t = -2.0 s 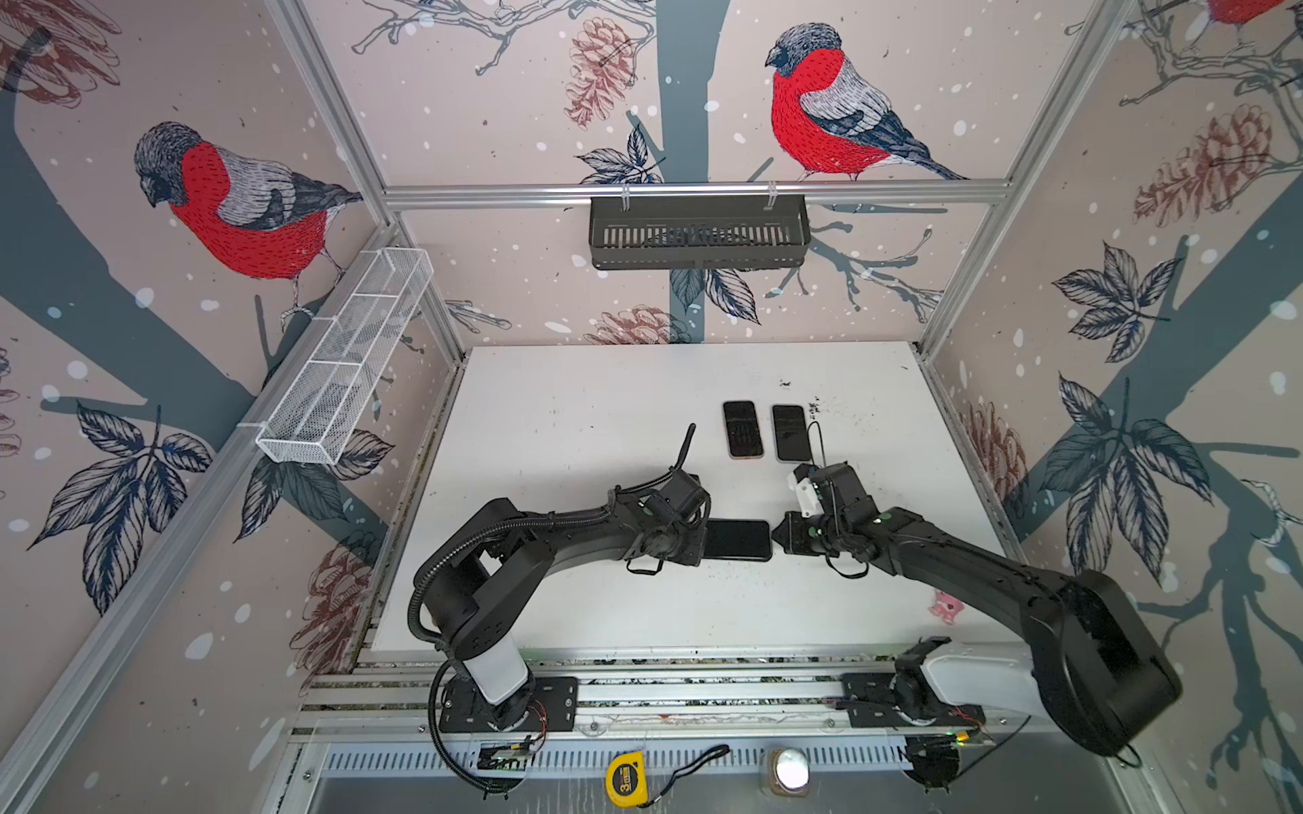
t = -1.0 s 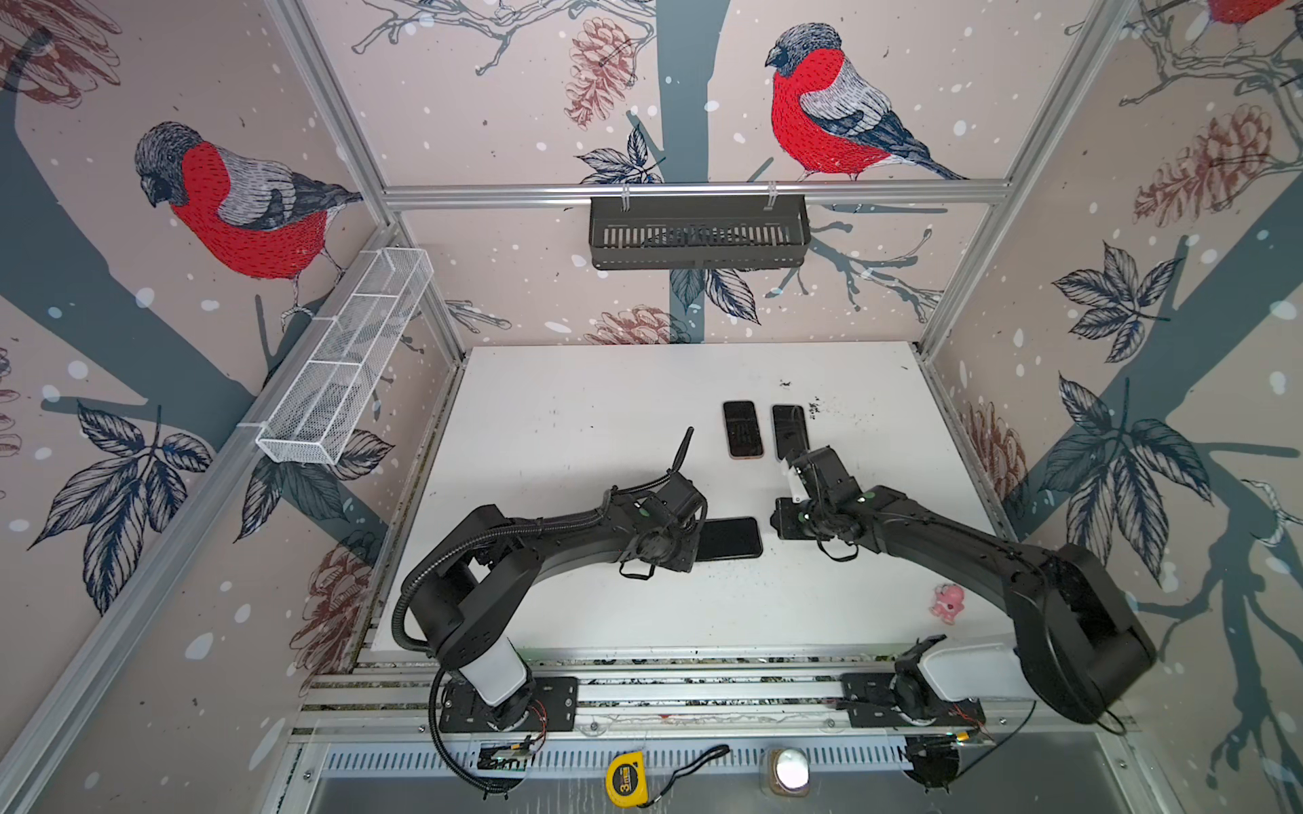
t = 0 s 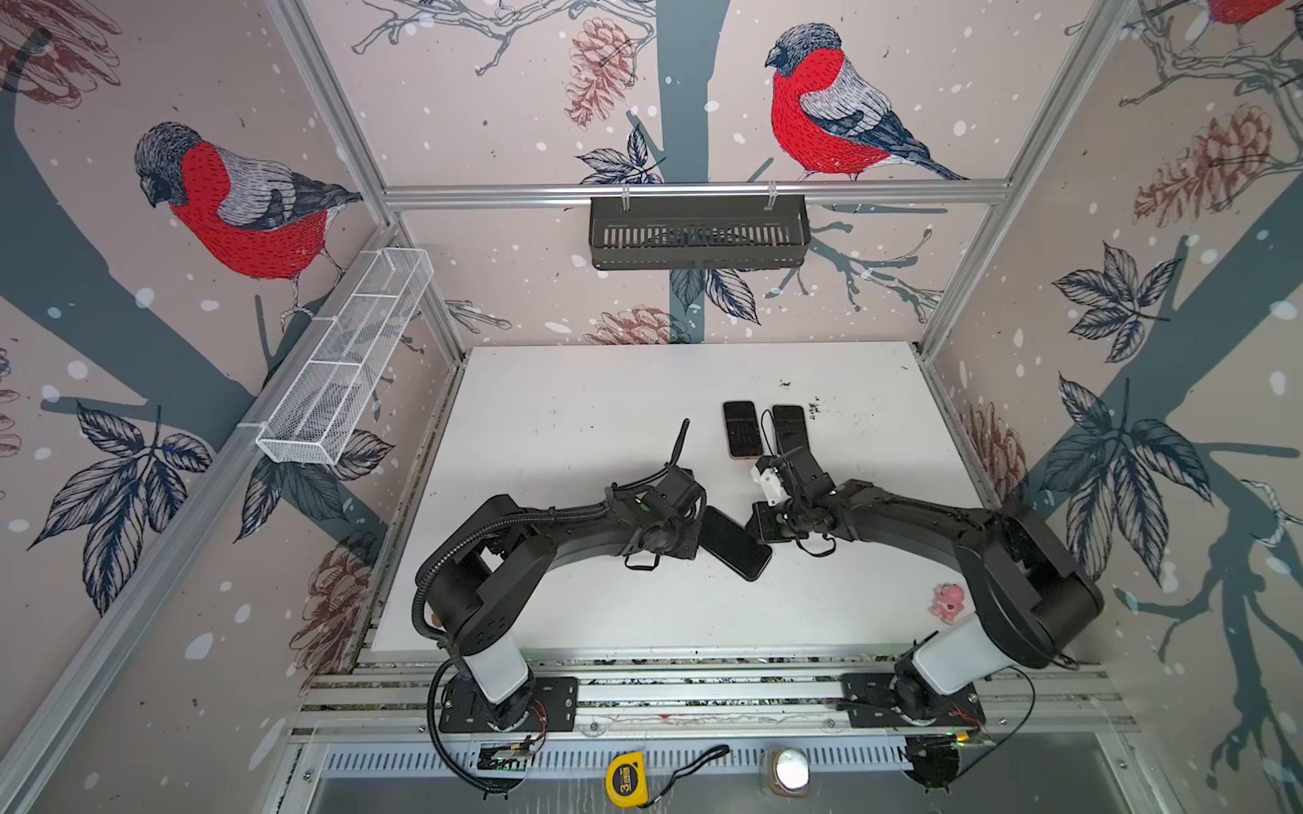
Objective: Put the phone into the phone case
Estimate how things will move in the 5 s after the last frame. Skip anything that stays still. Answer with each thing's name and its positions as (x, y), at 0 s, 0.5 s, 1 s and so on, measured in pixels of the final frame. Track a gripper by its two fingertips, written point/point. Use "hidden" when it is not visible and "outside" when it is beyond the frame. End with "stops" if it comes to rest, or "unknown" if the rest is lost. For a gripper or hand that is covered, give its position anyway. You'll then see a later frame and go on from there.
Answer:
robot's left gripper: (680, 543)/(688, 545) (673, 533)/(683, 536) (682, 528)/(692, 531) (687, 528)/(697, 531) (688, 528)/(699, 531) (689, 528)/(699, 531) (688, 529)/(698, 532) (688, 529)/(698, 532) (689, 529)/(699, 532) (676, 501)/(687, 503) (613, 479)/(630, 482)
robot's right gripper: (746, 530)/(750, 530) (760, 532)/(770, 531) (766, 545)/(776, 544) (761, 549)/(767, 548) (761, 553)/(770, 551) (767, 558)/(773, 557) (769, 561)/(771, 560) (769, 563)/(770, 562) (766, 562)/(769, 561) (760, 526)/(772, 522) (752, 568)/(765, 560)

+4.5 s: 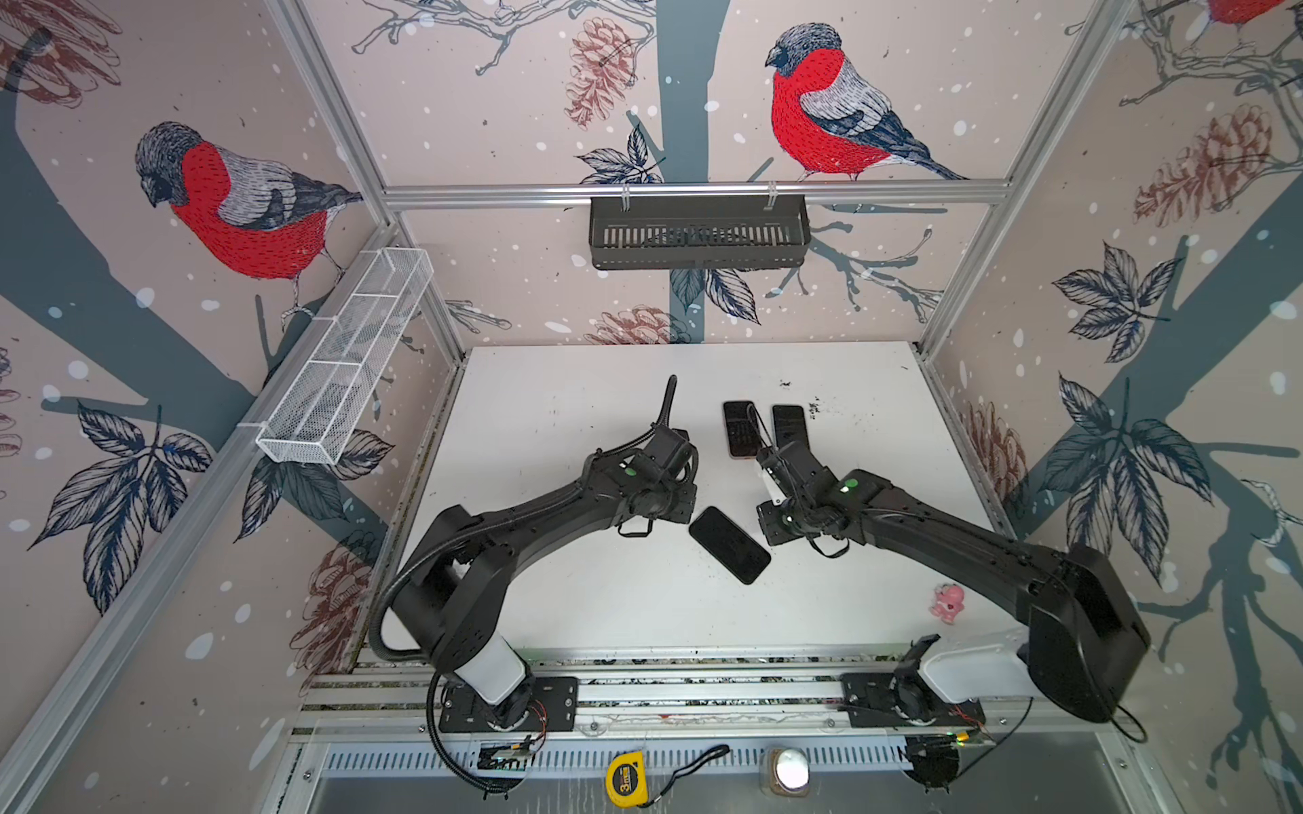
black phone in case: (729, 543) (729, 543) (729, 543) (729, 543) (729, 543) (724, 531) (718, 516) (710, 491) (700, 454) (696, 440) (696, 440)
robot's left gripper: (676, 501)/(687, 503) (613, 479)/(630, 482) (572, 494)/(593, 498) (562, 498)/(583, 503) (570, 499)/(591, 504) (571, 500)/(592, 504) (571, 500)/(592, 504) (572, 500)/(592, 504) (574, 501)/(594, 506) (577, 502)/(597, 507) (568, 498)/(608, 506)
robot's right gripper: (760, 526)/(772, 522) (752, 568)/(765, 560) (722, 541)/(736, 533) (704, 525)/(718, 516) (719, 560)/(757, 531) (722, 575)/(759, 544) (724, 566)/(753, 544) (703, 497)/(735, 488) (678, 463)/(711, 462) (674, 452)/(717, 452) (695, 426)/(743, 424)

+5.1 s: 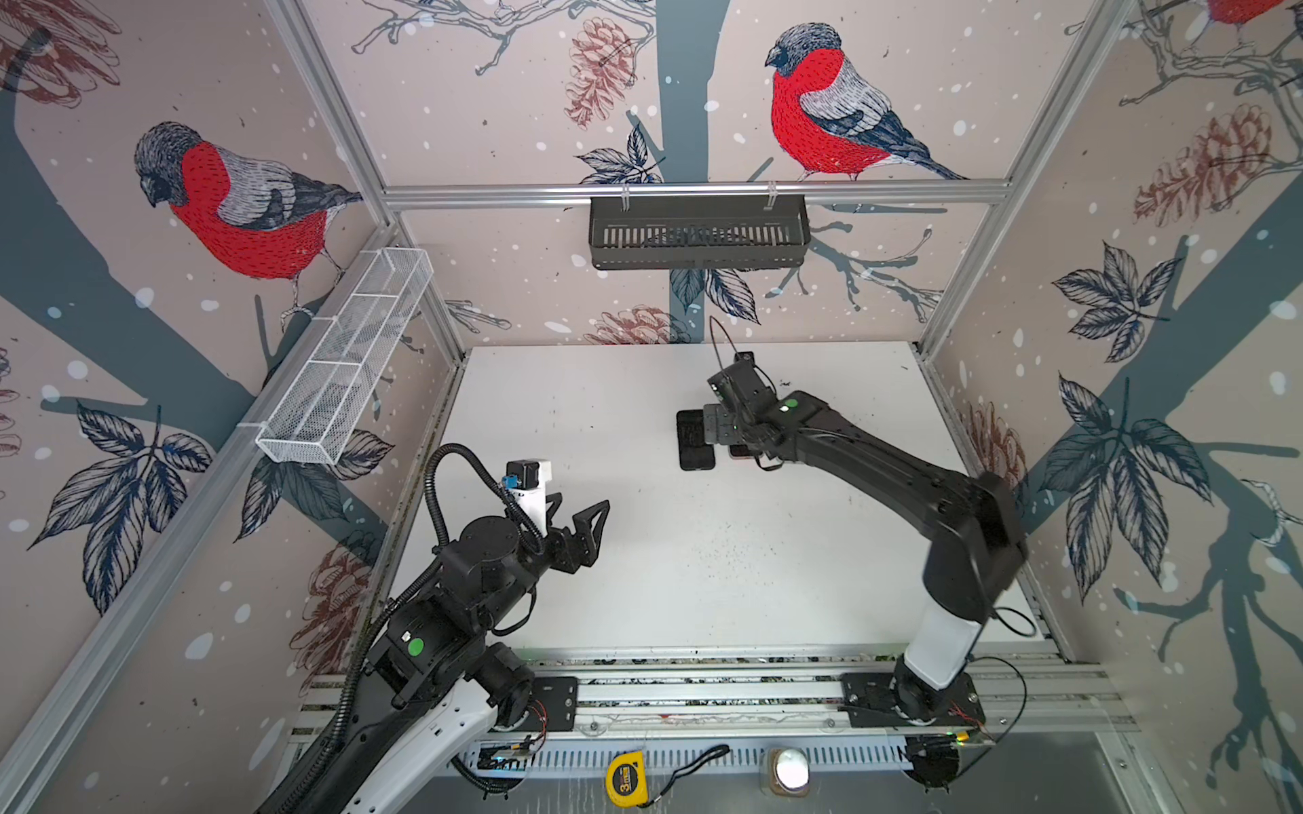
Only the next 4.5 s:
robot's left gripper: (563, 496)/(607, 503) (562, 473)/(616, 472) (561, 450)/(614, 446) (547, 449)/(598, 439) (539, 438)/(590, 435) (505, 452)/(555, 447) (503, 468)/(552, 463) (499, 467)/(535, 461) (495, 467)/(545, 457) (508, 461)/(558, 459)
robot's right gripper: (715, 420)/(766, 417) (850, 432)/(910, 443) (854, 469)/(912, 476) (876, 465)/(933, 480) (868, 480)/(922, 491) (867, 466)/(922, 478) (868, 464)/(923, 477) (869, 462)/(924, 475) (872, 453)/(927, 466) (860, 451)/(912, 458)

